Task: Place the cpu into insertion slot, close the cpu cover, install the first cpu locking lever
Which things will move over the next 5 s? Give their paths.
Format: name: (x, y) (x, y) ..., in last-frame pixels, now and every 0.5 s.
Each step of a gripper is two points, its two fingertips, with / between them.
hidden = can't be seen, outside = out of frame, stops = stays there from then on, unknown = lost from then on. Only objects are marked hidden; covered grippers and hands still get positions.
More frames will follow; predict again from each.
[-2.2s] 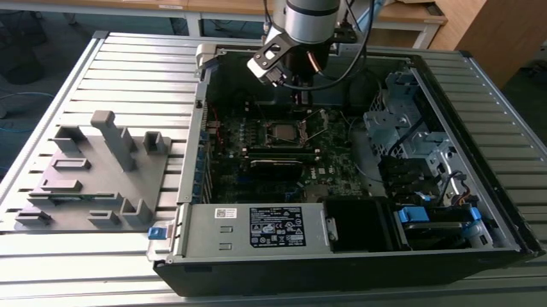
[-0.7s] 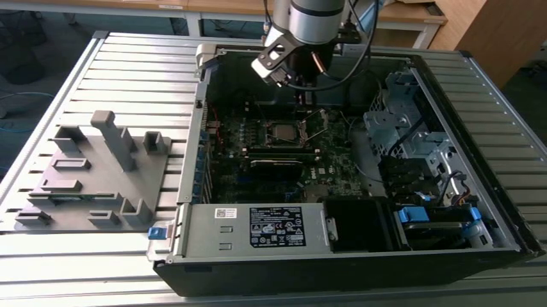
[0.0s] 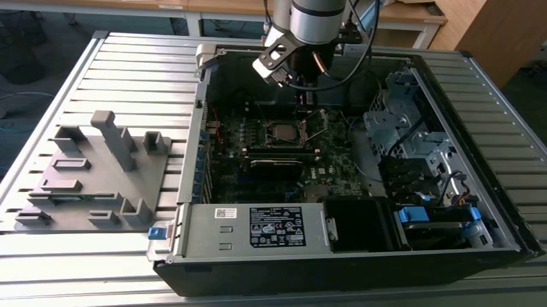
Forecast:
gripper: (302, 117)/(302, 117) (303, 117)/(303, 117) (303, 117)/(303, 117) (304, 117)/(304, 117) (305, 117)/(305, 117) (307, 117)/(307, 117) (308, 117)/(308, 117) (309, 117)/(309, 117) (309, 117)/(309, 117) (309, 117)/(309, 117) (314, 117)/(314, 117)

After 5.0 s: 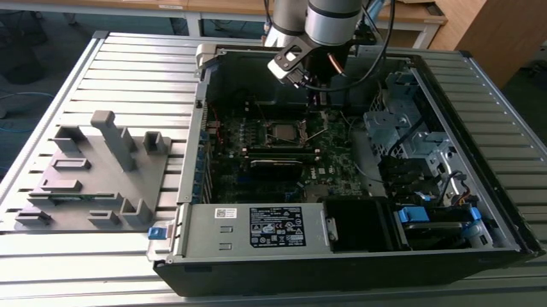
gripper: (314, 117)/(314, 117) (317, 117)/(317, 117) (317, 116)/(317, 116) (318, 115)/(318, 115) (318, 115)/(318, 115) (320, 115)/(320, 115) (323, 115)/(323, 114) (326, 115)/(326, 114) (328, 114)/(328, 114) (331, 114)/(331, 114) (334, 114)/(334, 114)

